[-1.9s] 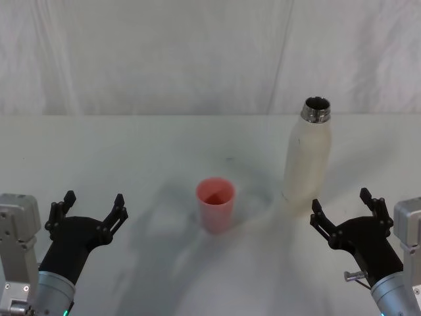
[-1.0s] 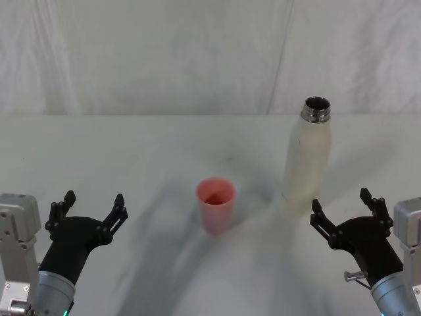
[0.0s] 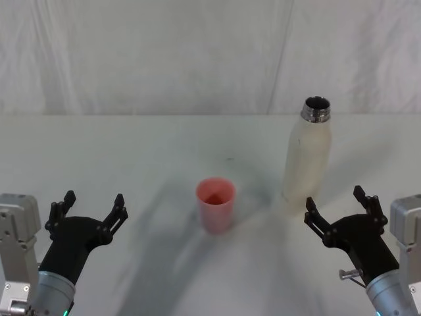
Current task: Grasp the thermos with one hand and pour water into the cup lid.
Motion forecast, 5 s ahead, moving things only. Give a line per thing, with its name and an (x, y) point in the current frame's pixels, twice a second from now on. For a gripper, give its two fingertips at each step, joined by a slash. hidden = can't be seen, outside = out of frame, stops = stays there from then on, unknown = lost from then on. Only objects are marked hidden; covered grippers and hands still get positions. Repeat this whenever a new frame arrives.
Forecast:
robot's right gripper: (309, 199)/(354, 190) (302, 191)/(346, 181) (298, 181)/(340, 170) (299, 171)/(340, 159) (293, 167)/(333, 154) (290, 165)/(330, 154) (288, 164)/(327, 155) (288, 164)/(327, 155) (286, 162)/(324, 152) (284, 158)/(322, 149) (285, 158)/(322, 150)

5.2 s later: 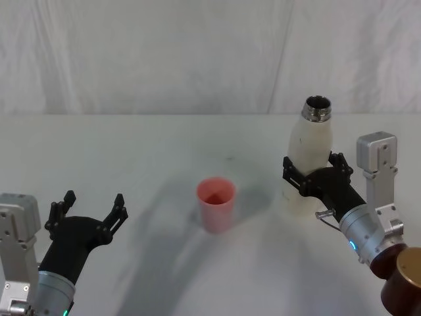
cream thermos bottle: (309, 159) (309, 159) (309, 159) (307, 153) (311, 145) (300, 147) (287, 154) (281, 158) (281, 158) (283, 156) (281, 153)
robot's right gripper: (285, 158)/(322, 150) (286, 159)/(322, 150) (286, 159)/(322, 150) (284, 154)/(321, 143) (286, 152)/(323, 131) (278, 160)/(308, 128) (265, 171)/(287, 134) (263, 173)/(281, 137) (264, 175)/(279, 140) (266, 170)/(279, 136) (264, 165)/(276, 131)

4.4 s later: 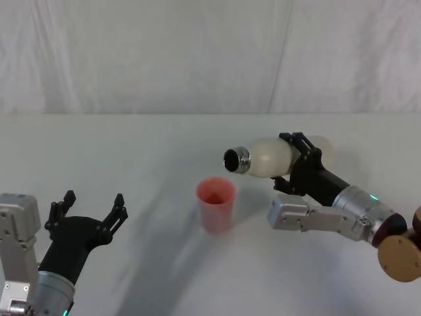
cream thermos bottle: (283, 157) (282, 154) (280, 151) (280, 149) (281, 148) (282, 146) (283, 143) (284, 142) (281, 143) stops
robot's right gripper: (266, 172)/(280, 137) (264, 166)/(276, 131) (264, 165)/(274, 131) (266, 164)/(275, 130) (267, 164)/(275, 131) (270, 162)/(277, 128) (271, 158)/(278, 124) (270, 157)/(276, 123) (267, 158)/(273, 125) stops

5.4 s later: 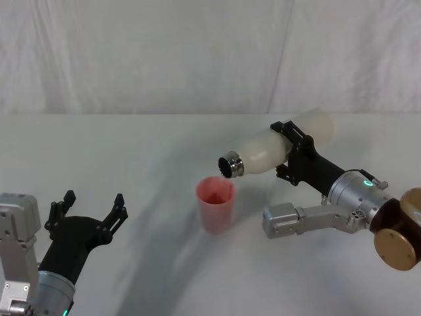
cream thermos bottle: (279, 144) (279, 144) (280, 144) (279, 145) (279, 145) (279, 144) (278, 145) (280, 144) (291, 137) (301, 130) (315, 127)
robot's right gripper: (267, 160)/(271, 127) (267, 160)/(271, 128) (267, 160)/(272, 128) (267, 160)/(271, 128) (267, 161)/(271, 128) (267, 160)/(271, 127) (266, 160)/(271, 128) (267, 160)/(272, 127) (268, 151)/(281, 115) (273, 146)/(300, 111) (297, 127)/(335, 103)

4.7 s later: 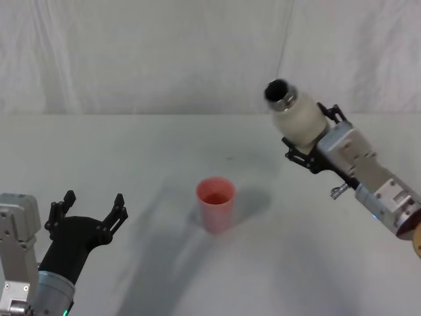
cream thermos bottle: (305, 127) (322, 127) (331, 131) (330, 140) (329, 149) (323, 148) (312, 147) (306, 147) (305, 150) stops
robot's right gripper: (283, 139)/(315, 108) (303, 127)/(342, 107) (308, 135)/(347, 121) (304, 151)/(342, 139) (303, 153)/(341, 143) (301, 149)/(338, 141) (287, 149)/(322, 138) (281, 150)/(315, 138) (284, 151)/(318, 139) (284, 154)/(318, 142) (284, 154)/(317, 143)

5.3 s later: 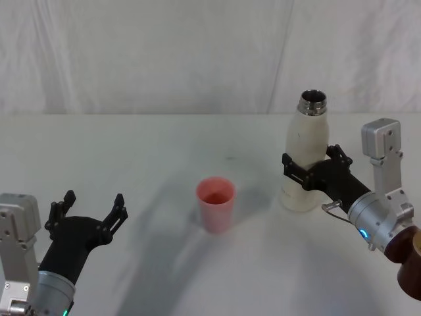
robot's right gripper: (284, 155)/(317, 143) (283, 155)/(317, 144) (283, 155)/(318, 143) (283, 155)/(318, 143) (288, 162)/(323, 150) (294, 172)/(329, 160) (309, 192)/(345, 179) (328, 201)/(365, 190) (333, 195)/(373, 183) (333, 191)/(376, 177) (331, 188)/(374, 173)

